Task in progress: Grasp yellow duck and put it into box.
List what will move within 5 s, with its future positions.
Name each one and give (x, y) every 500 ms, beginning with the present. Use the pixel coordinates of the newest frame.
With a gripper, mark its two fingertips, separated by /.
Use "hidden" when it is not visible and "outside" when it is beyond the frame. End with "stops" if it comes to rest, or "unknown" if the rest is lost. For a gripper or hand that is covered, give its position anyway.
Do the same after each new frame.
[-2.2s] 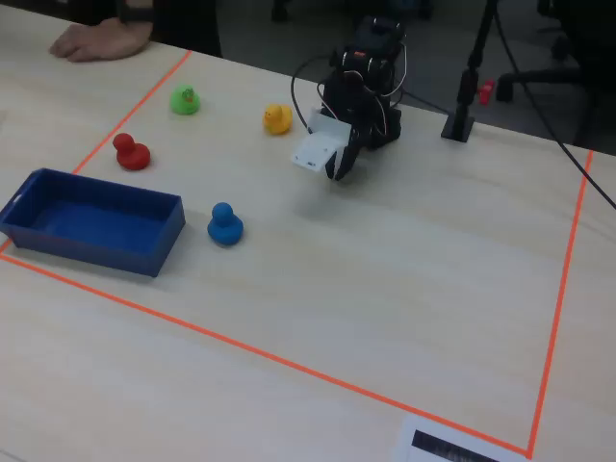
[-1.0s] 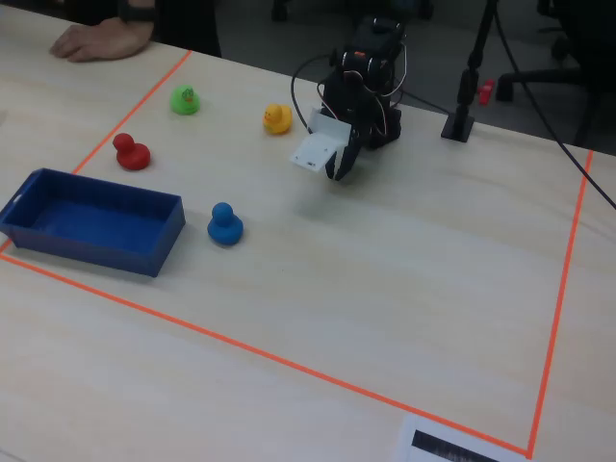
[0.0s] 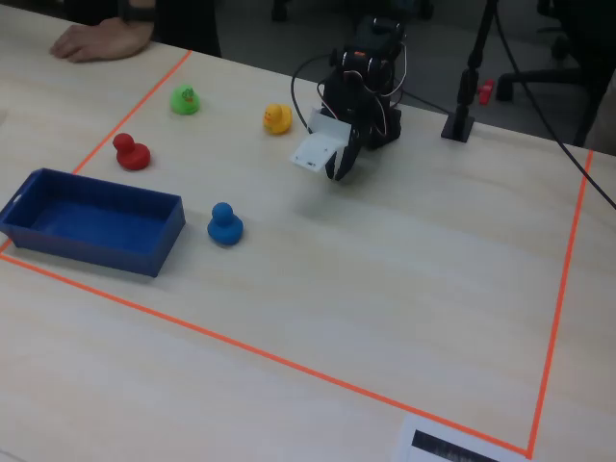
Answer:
gripper: (334, 181)/(334, 181) (333, 181)/(335, 182) (317, 184)/(317, 184) (227, 122)/(227, 122) (207, 87)/(203, 92) (244, 102)/(235, 121) (243, 104)/(234, 124) (245, 95)/(234, 115) (298, 87)/(290, 108) (318, 95)/(310, 116) (308, 108)/(300, 129)

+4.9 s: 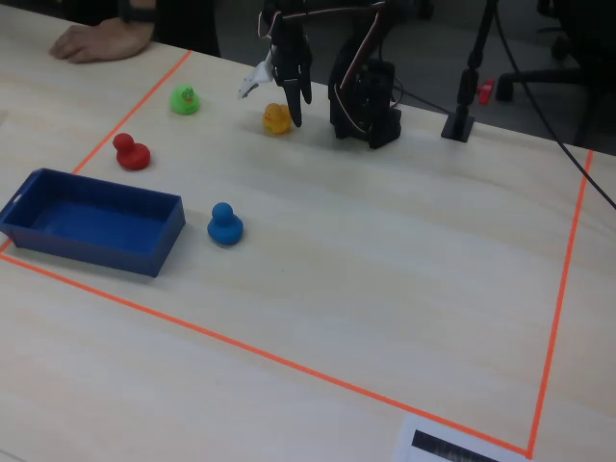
yellow rubber duck: (277, 119) (277, 119) (271, 119) (258, 114) (213, 115) (172, 156) (121, 196) (113, 205) (114, 209) (139, 230) (140, 230)
gripper: (310, 106)/(302, 128) (301, 111)/(292, 133) (281, 115)/(271, 137) (272, 112)/(269, 116) (214, 113)/(213, 117) (168, 159)/(169, 162) (122, 201)/(122, 206) (117, 210)/(116, 215) (112, 202)/(103, 217) (105, 151)/(103, 152) (241, 132)/(241, 132)

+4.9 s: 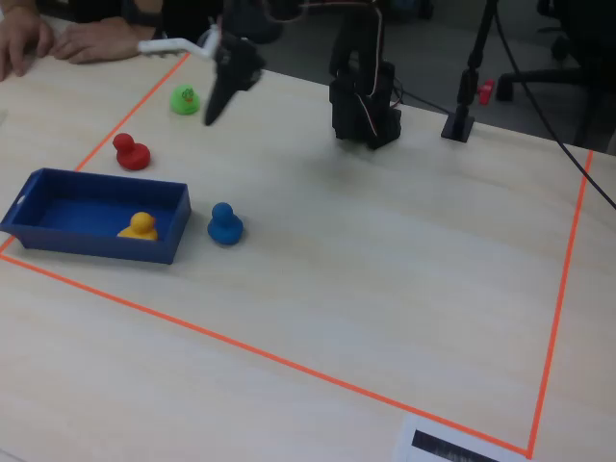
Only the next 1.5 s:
gripper: (202, 127)/(202, 127) (326, 157)/(326, 157) (335, 180)/(335, 180) (336, 181)/(336, 181)

